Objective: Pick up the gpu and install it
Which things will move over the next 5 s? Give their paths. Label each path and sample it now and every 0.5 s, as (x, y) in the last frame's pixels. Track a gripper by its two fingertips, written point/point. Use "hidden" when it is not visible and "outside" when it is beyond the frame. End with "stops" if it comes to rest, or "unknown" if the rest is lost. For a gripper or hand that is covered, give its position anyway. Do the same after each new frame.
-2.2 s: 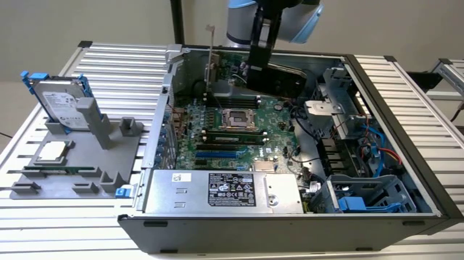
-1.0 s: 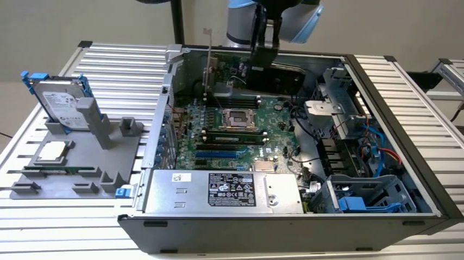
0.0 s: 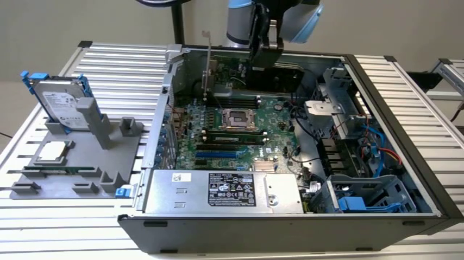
graphics card with black cooler: (254, 75) (254, 76) (256, 77) (259, 78) (257, 80) (254, 81) (253, 82) (252, 84) stops
gripper: (254, 75)/(254, 75) (254, 75)/(254, 75) (257, 75)/(257, 75) (260, 78)/(260, 78) (256, 79)/(256, 79) (254, 81)/(254, 81) (252, 82)/(252, 82) (251, 84)/(251, 84) stops

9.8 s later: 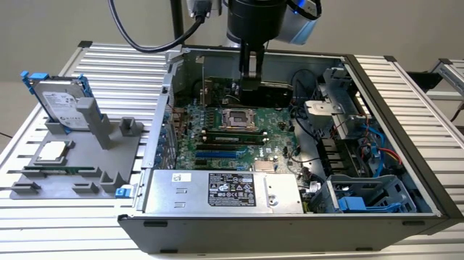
graphics card with black cooler: (247, 94) (247, 95) (246, 97) (246, 98) (246, 100) (246, 101) (245, 101) (245, 102) (244, 104) (242, 107) (241, 109)
gripper: (247, 92)/(247, 92) (247, 93)/(247, 93) (246, 95)/(246, 95) (246, 97)/(246, 97) (246, 99)/(246, 99) (245, 100)/(245, 100) (245, 100)/(245, 100) (245, 101)/(245, 101) (244, 103)/(244, 103) (243, 106)/(243, 106) (242, 108)/(242, 108)

